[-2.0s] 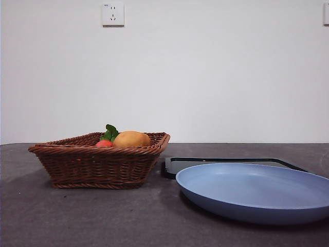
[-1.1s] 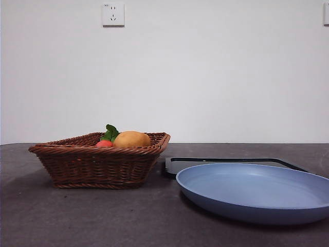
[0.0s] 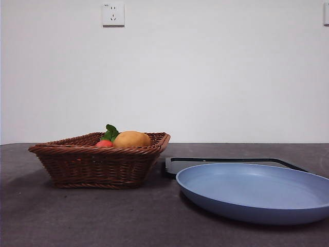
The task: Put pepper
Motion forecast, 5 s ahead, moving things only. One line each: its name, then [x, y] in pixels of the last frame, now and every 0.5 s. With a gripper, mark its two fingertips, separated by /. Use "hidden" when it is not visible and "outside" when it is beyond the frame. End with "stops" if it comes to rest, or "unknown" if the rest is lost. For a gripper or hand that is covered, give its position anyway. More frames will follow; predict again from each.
blue plate: [260, 193] [260, 193] [260, 194] [258, 179] [259, 114] [260, 61] [259, 35] [255, 48] [219, 122] [187, 126] [185, 128]
green pepper: hidden hidden hidden hidden hidden hidden hidden [126, 136] [151, 66] [168, 105] [168, 114]
left gripper: outside outside outside outside [14, 30]/[27, 28] [71, 108]/[93, 109] [100, 155]/[119, 157] [106, 150]/[119, 153] [134, 75]/[147, 79] [145, 114]/[160, 119] [142, 114]/[158, 116]
right gripper: outside [307, 110]/[328, 116] [296, 172]/[321, 179] [306, 170]/[313, 173] [314, 106]/[319, 110] [321, 56]/[326, 60] [319, 32]/[323, 36] [313, 45]/[318, 49] [273, 119]/[278, 120] [244, 122]/[250, 125] [242, 122]/[248, 125]

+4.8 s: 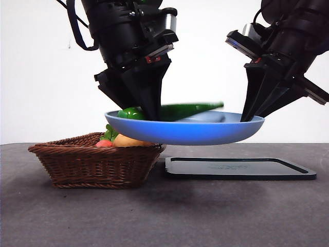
blue plate: [185, 128] [185, 128] [219, 102] [231, 135] [234, 158] stops
green pepper: [168, 112] [169, 117] [209, 94] [224, 129] [228, 153] stops
left gripper: [141, 121]/[157, 127] [142, 102]/[160, 99] outside outside outside outside outside outside outside outside outside
right gripper: [242, 122]/[248, 125] [243, 122]/[249, 125] [268, 99]/[274, 101] [274, 134]/[279, 135] [274, 158]/[283, 161] [284, 115]/[301, 122] outside outside outside outside outside

